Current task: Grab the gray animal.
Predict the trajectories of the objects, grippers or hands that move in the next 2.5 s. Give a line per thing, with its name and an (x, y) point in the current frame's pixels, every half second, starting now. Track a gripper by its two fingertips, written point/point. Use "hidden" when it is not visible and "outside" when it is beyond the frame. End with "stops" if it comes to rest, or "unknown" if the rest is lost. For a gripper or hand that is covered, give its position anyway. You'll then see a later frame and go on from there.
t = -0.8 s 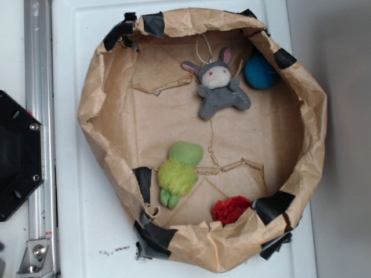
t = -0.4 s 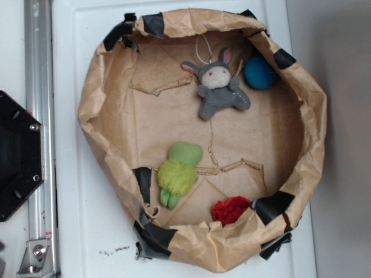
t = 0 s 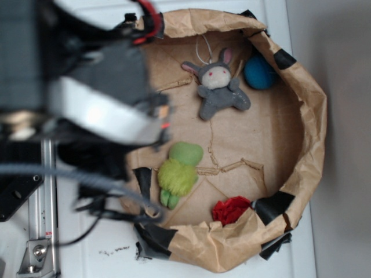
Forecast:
black robot gripper: (132, 90)/(129, 142) (202, 90)/(201, 133) (212, 63)/(217, 101) (221, 64)/(227, 101) (223, 64)/(230, 100) (226, 65)/(232, 99)

